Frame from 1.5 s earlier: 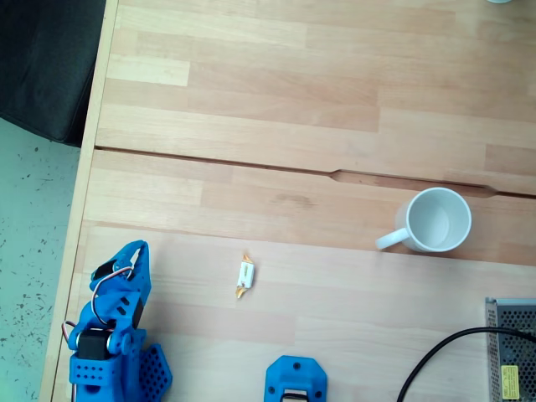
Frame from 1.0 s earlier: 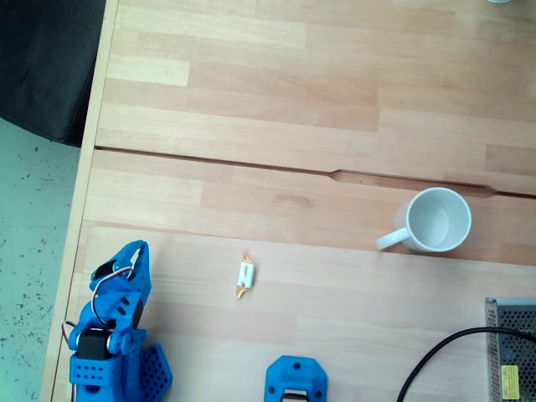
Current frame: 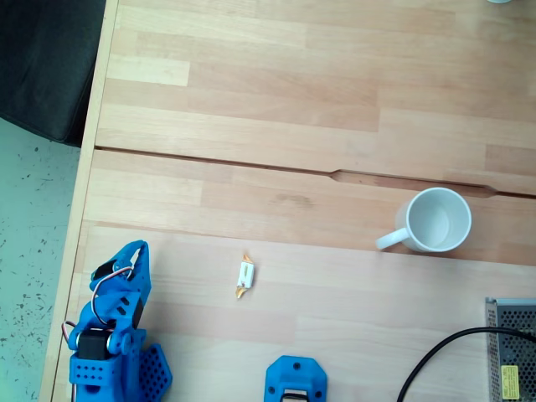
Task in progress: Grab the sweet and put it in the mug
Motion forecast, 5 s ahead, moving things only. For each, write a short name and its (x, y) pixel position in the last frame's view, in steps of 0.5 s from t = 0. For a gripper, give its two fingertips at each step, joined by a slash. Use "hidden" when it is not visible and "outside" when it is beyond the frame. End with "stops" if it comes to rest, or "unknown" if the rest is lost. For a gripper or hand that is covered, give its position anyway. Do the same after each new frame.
gripper: (144, 240)/(144, 240) (144, 240)/(144, 240) (128, 243)/(128, 243) (189, 267)/(189, 267) (230, 314)/(230, 314) (246, 294)/(246, 294) (239, 283)/(238, 282) (236, 283)/(225, 275) (249, 280)/(238, 272) stops

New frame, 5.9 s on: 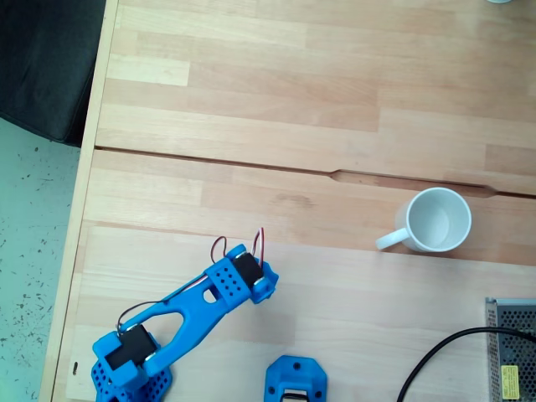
white and gold wrapped sweet: hidden hidden hidden hidden (284, 250) (317, 271) (356, 264) (395, 256) (426, 238) (450, 252) (451, 250)
gripper: (254, 282)/(244, 274) (254, 282)/(243, 274) (259, 278)/(249, 270) (260, 278)/(253, 273) (292, 251)/(286, 244) (327, 272)/(323, 263) (380, 285)/(377, 275) (418, 271)/(416, 261) (437, 238)/(434, 228) (461, 254)/(459, 244) (464, 252)/(461, 243)

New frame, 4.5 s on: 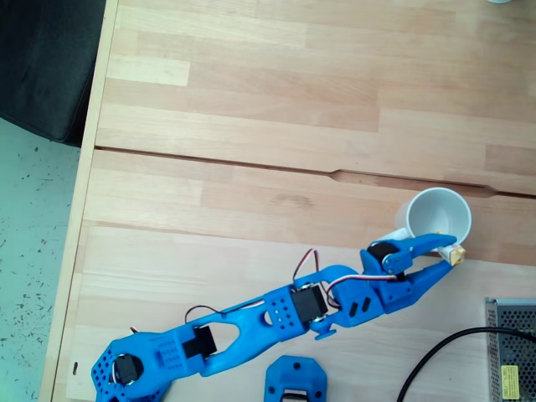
white and gold wrapped sweet: (450, 252) (451, 250) (448, 236) (444, 221) (440, 228) (441, 237) (441, 239) (442, 238) (440, 233) (423, 225) (415, 222)
gripper: (461, 254)/(459, 244) (464, 252)/(461, 243) (452, 219)/(449, 210) (455, 224)/(452, 215) (452, 226)/(450, 217) (455, 243)/(453, 234) (455, 243)/(453, 234) (455, 240)/(452, 232) (456, 236)/(453, 226) (457, 236)/(453, 222) (457, 235)/(446, 201)

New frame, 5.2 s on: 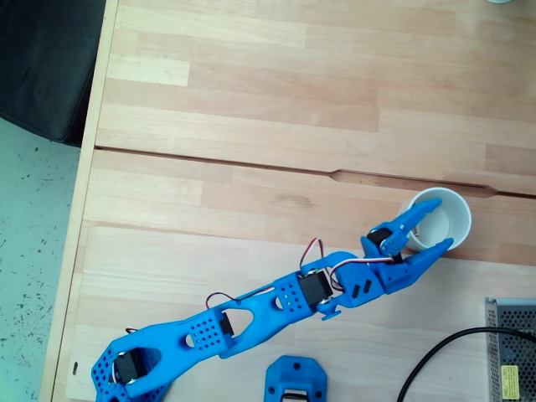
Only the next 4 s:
gripper: (457, 235)/(449, 207) (422, 233)/(421, 229) (319, 208)/(318, 205) (222, 222)/(221, 221) (186, 243)/(185, 242) (169, 242)/(169, 242) (146, 237)/(146, 237) stops

